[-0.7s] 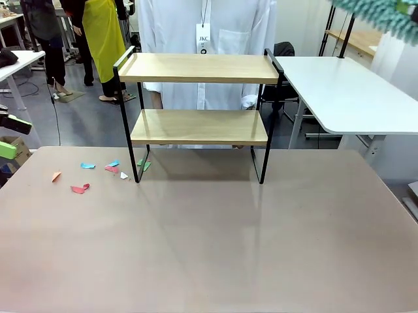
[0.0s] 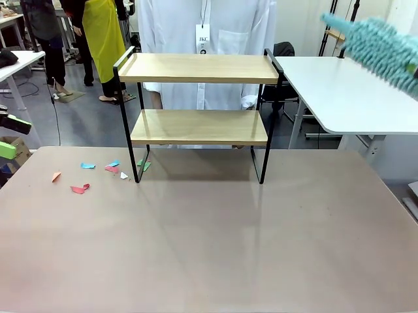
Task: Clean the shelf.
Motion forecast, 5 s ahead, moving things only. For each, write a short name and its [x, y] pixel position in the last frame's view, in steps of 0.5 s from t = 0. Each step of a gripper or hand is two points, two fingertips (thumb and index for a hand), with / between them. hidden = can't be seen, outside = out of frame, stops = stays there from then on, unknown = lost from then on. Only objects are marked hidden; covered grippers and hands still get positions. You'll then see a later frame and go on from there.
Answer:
teal microfiber duster: [384, 52] [380, 74] [375, 97] [372, 115] [371, 115] [371, 115] [371, 115] [371, 114] [372, 115] [373, 117] [376, 120]
hand on the left: [166, 134]/[165, 145] [166, 134]/[164, 145] [165, 134]/[164, 145] [165, 134]/[164, 145] [164, 134]/[163, 145] [164, 134]/[163, 145] [164, 134]/[163, 145] [165, 134]/[164, 145] [168, 134]/[167, 145] [171, 134]/[170, 145] [177, 133]/[175, 144]
hand on the right: [239, 136]/[236, 147] [239, 136]/[236, 147] [239, 136]/[235, 147] [246, 132]/[242, 144] [283, 116]/[274, 129] [319, 100]/[306, 114] [349, 87]/[332, 102] [348, 86]/[332, 102] [350, 86]/[333, 102] [351, 87]/[335, 103] [355, 89]/[337, 104]
robot's right gripper: [409, 70]/[405, 70] [393, 119]/[389, 119] [391, 123]/[386, 123] [391, 123]/[386, 122] [391, 123]/[386, 122] [391, 123]/[387, 122] [391, 122]/[386, 122] [396, 122]/[383, 121] outside/[406, 92] outside outside

